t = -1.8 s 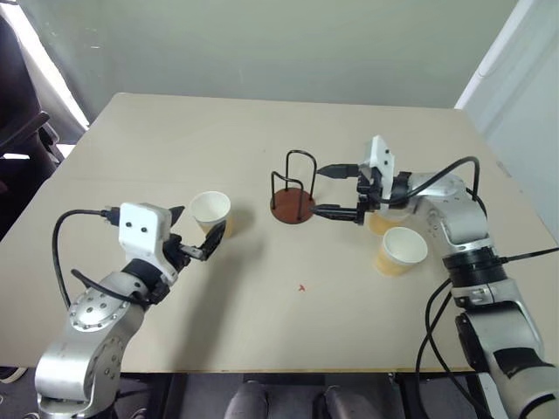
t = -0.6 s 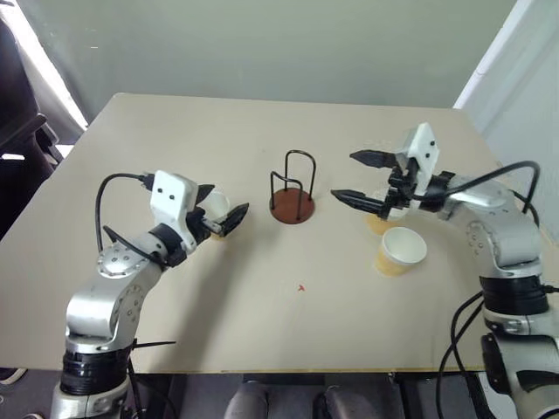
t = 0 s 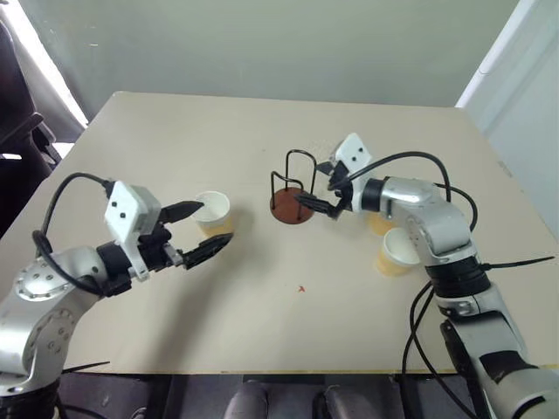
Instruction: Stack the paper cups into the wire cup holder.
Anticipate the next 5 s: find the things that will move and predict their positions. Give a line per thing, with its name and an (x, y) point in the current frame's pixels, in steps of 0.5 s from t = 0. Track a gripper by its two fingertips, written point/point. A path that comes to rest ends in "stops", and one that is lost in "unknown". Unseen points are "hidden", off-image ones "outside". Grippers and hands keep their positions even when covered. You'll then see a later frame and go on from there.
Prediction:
black wire cup holder with round wooden base: (293, 190) (293, 190) (281, 194) (290, 256) (293, 269) stops
yellow and white paper cup: (401, 251) (401, 251) (401, 251) (401, 251) hidden hidden (401, 251) (401, 251) (396, 243) (377, 204) (340, 208)
left gripper: (204, 203)/(233, 234) (208, 202)/(238, 234) (197, 205)/(227, 238) (225, 246)/(243, 288) (228, 262)/(241, 306) (231, 253)/(243, 298) (234, 244)/(245, 290) (238, 251)/(247, 296) stops
right gripper: (315, 167)/(293, 197) (301, 178)/(289, 197) (287, 189)/(287, 196) (302, 250)/(302, 255) (308, 264)/(308, 271) (350, 235)/(352, 263) (391, 207)/(395, 255) (392, 225)/(396, 270) (395, 241)/(392, 260) (389, 211)/(377, 226) (357, 214)/(345, 232)

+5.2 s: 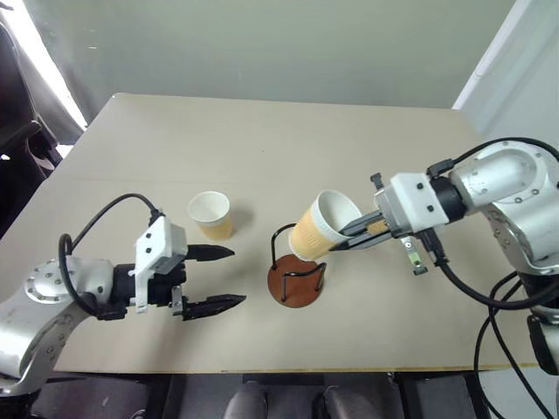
yellow and white paper cup: (323, 226) (310, 245) (298, 264) stops
yellow and white paper cup: (389, 212) (389, 212) (389, 212) (389, 212) (388, 212) (380, 213) (346, 221) (313, 229) (306, 239) (302, 249) (298, 258)
left gripper: (235, 253)/(246, 298) (233, 253)/(245, 297) (231, 252)/(244, 296) (226, 212)/(241, 263) (215, 231)/(230, 282) (202, 244)/(217, 293) (213, 259)/(226, 309) (224, 273)/(234, 326) (221, 257)/(235, 302) (218, 237)/(236, 274) (214, 217)/(237, 246)
right gripper: (339, 232)/(329, 250) (359, 206)/(355, 232) (380, 179)/(382, 215) (378, 194)/(383, 226) (382, 209)/(384, 234) (382, 217)/(377, 227) (356, 224)/(348, 239) (329, 231)/(320, 250) (336, 219)/(330, 246) (350, 200)/(348, 239) (364, 182)/(366, 231)

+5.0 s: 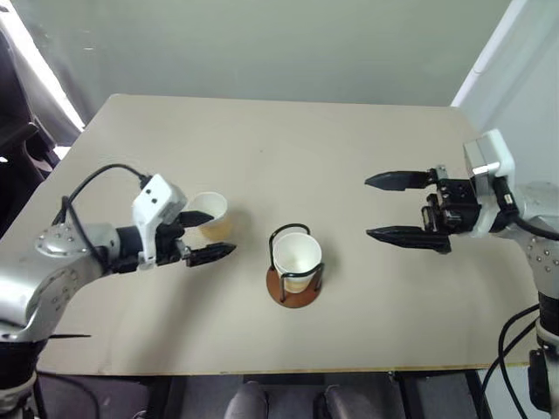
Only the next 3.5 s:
yellow and white paper cup: (212, 215) (209, 216) (219, 210) (260, 207) (298, 223) (295, 233) (296, 242) (297, 252)
left gripper: (214, 217)/(237, 246) (212, 212)/(232, 239) (231, 210)/(238, 222) (268, 210)/(271, 214) (300, 227)/(305, 232) (290, 227)/(295, 237) (273, 213)/(280, 234) (257, 199)/(266, 232)
right gripper: (364, 182)/(366, 231) (364, 183)/(360, 232) (366, 188)/(360, 235) (377, 192)/(369, 238) (394, 193)/(380, 238) (399, 195)/(383, 238) (400, 196)/(384, 235) (400, 196)/(386, 232)

